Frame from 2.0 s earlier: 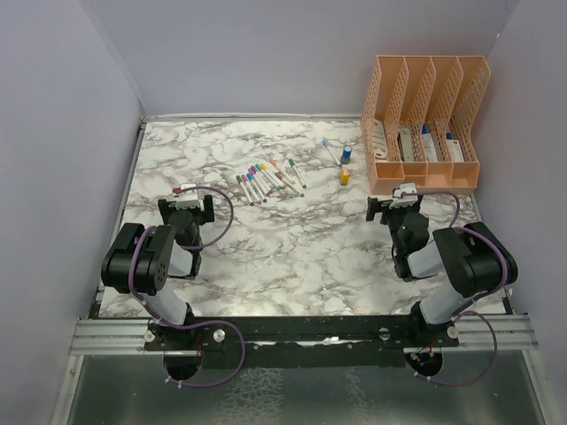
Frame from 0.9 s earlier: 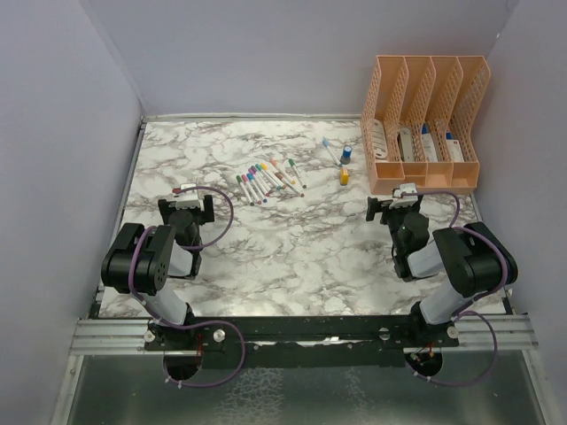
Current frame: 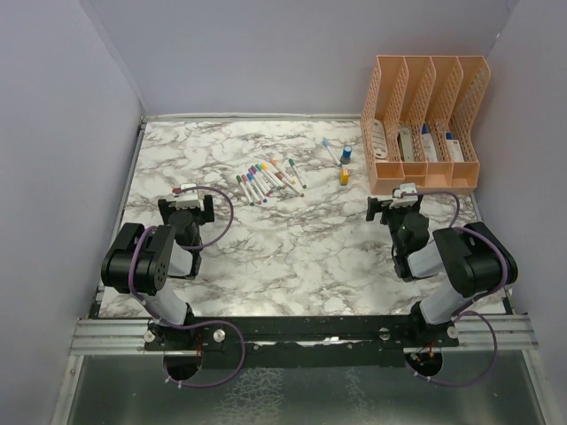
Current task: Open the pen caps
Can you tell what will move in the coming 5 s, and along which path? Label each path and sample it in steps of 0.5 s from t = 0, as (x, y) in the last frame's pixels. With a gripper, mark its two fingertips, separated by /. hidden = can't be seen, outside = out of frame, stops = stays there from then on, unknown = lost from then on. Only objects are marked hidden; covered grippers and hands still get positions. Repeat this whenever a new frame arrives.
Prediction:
robot's left gripper: (173, 202)/(203, 199) (173, 202)/(203, 199) (173, 202)/(203, 199) (173, 202)/(203, 199) (174, 202)/(203, 199) (173, 158)/(204, 149) (191, 165)/(219, 157) (193, 167)/(221, 158) (198, 168)/(225, 160) stops
robot's right gripper: (370, 196)/(400, 192) (370, 196)/(400, 192) (370, 196)/(400, 192) (370, 196)/(400, 192) (370, 196)/(400, 192) (376, 130)/(409, 128) (328, 133)/(344, 126) (318, 105)/(341, 97) (309, 99)/(334, 92) (309, 126)/(328, 120) (309, 141)/(325, 136)

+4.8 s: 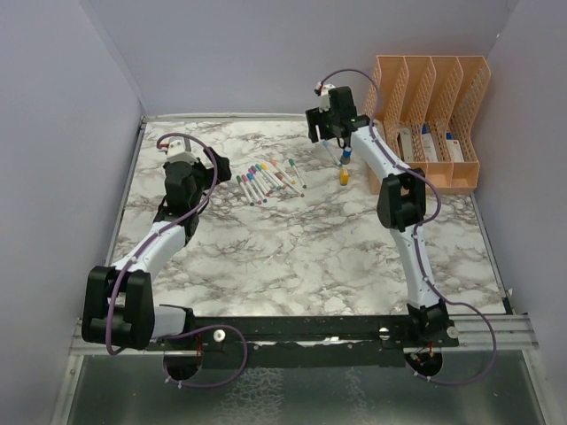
white pen with light blue tip: (332, 154) (332, 154) (332, 154) (332, 154) (332, 154) (332, 154) (329, 156) (320, 160) (314, 162) stops
robot's right gripper: (309, 136)/(326, 131) (309, 142)/(325, 137) (309, 144)/(326, 139) (309, 148)/(326, 144) (309, 149)/(325, 145) (311, 148)/(322, 146) (314, 149)/(320, 147) (309, 150)/(312, 150) (287, 159)/(300, 156) (299, 160)/(313, 157) (307, 164)/(321, 161)

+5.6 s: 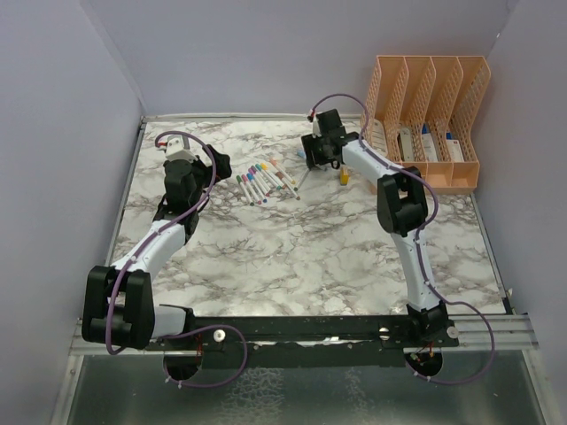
white pen with light blue tip: (313, 162) (313, 162) (313, 162) (313, 162) (313, 162) (312, 162) (310, 161) (313, 161) (314, 163) (310, 153) (300, 177)
light blue pen cap: (300, 154) (300, 154) (300, 154) (300, 154) (300, 154) (300, 154) (299, 153) (306, 151) (307, 152) (302, 139) (291, 164)
green pen cap: (310, 167) (310, 167) (310, 167) (310, 167) (307, 166) (300, 166) (292, 169) stops
robot's left gripper: (202, 166)/(228, 156) (201, 165)/(227, 156) (201, 165)/(227, 156) (201, 165)/(227, 156) (201, 165)/(227, 156) (201, 165)/(227, 156) (201, 165)/(227, 156) (202, 165)/(228, 156) (205, 165)/(230, 156) (220, 164)/(241, 155) (238, 167)/(252, 158)
robot's right gripper: (309, 164)/(323, 160) (312, 162)/(327, 157) (314, 163)/(329, 158) (314, 165)/(329, 160) (311, 166)/(325, 161) (299, 167)/(313, 161) (309, 165)/(320, 162) (313, 165)/(315, 164) (314, 166)/(316, 166) (309, 157)/(311, 156) (302, 180)/(303, 179)

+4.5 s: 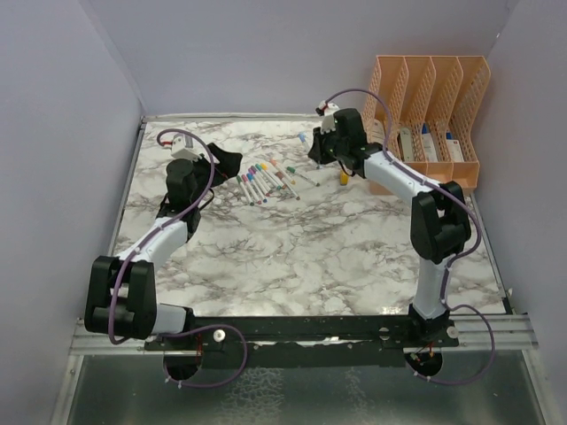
white pen with light blue tip: (310, 151) (301, 177) (288, 188) (283, 190) (281, 190) (280, 190) (281, 191) (283, 193) (285, 189) (289, 186) (302, 206)
light blue pen cap: (302, 137) (292, 163) (278, 175) (274, 177) (273, 176) hidden hidden hidden hidden hidden hidden
robot's left gripper: (219, 164)/(240, 155) (237, 166)/(251, 157) (258, 176)/(267, 170) (271, 175)/(277, 169) (273, 173)/(277, 169) (275, 171)/(276, 170) (277, 172)/(278, 170) (279, 172)/(280, 171) (279, 171)/(280, 170) (287, 160)/(288, 159) (238, 140)/(240, 139)
robot's right gripper: (309, 155)/(311, 155) (302, 180)/(304, 179) (286, 192)/(288, 191) (282, 193)/(283, 192) (279, 194)/(281, 193) (278, 193)/(280, 192) (273, 193)/(283, 187) (271, 190)/(278, 186) (275, 187)/(277, 187) (285, 178)/(286, 178) (296, 209)/(297, 208)

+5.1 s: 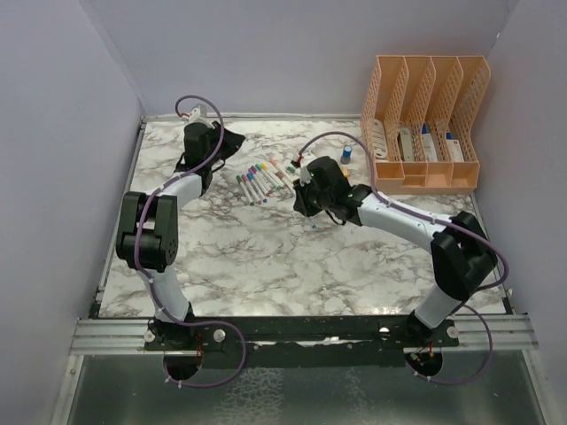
white pen with light blue tip: (306, 213) (314, 206) (323, 203) (324, 203) (323, 204) (325, 209) (331, 212) stops
robot's left gripper: (239, 138)/(241, 137) (220, 138)/(222, 137) (214, 154)/(216, 153) (211, 160)/(215, 159) (207, 162)/(217, 158) (205, 144)/(217, 137) (207, 163)/(220, 154) (209, 172)/(222, 162) stops
robot's right gripper: (297, 205)/(299, 205) (317, 192)/(319, 192) (319, 196)/(320, 196) (318, 197)/(320, 197) (318, 199)/(319, 199) (319, 203)/(321, 203) (315, 207)/(328, 205) (306, 181)/(322, 176) (298, 176)/(312, 169) (299, 177)/(312, 170) (302, 178)/(311, 174)

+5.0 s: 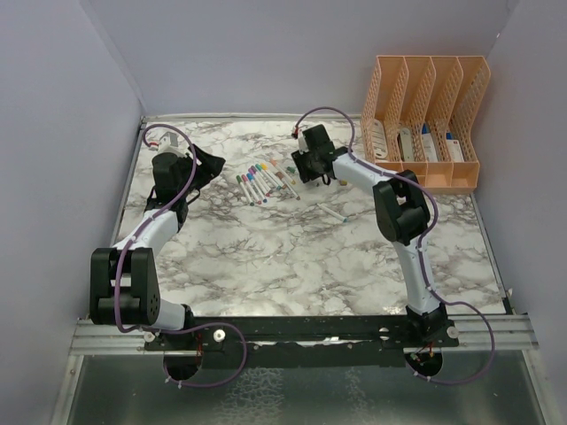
white pen with green tip: (304, 176) (308, 179) (305, 186) (292, 191) (287, 188) (285, 189) (285, 189) (287, 190) (289, 191) (296, 202) (304, 213)
green pen cap: (291, 169) (300, 168) (297, 174) (281, 177) (278, 174) (277, 174) hidden hidden hidden hidden hidden
robot's left gripper: (211, 168)/(223, 159) (212, 169)/(224, 160) (241, 171)/(253, 163) (267, 171)/(277, 163) (272, 172)/(282, 165) (278, 170)/(283, 167) (282, 167)/(283, 167) (286, 166)/(287, 166) (289, 168)/(290, 167) (289, 160)/(290, 159) (251, 140)/(252, 139)
robot's right gripper: (302, 178)/(311, 174) (305, 176)/(306, 176) (312, 180)/(313, 179) (291, 191)/(292, 190) (283, 188)/(284, 188) (281, 189)/(282, 188) (281, 189)/(282, 188) (276, 189)/(284, 183) (280, 185)/(281, 184) (283, 179)/(284, 178) (298, 206)/(299, 205)

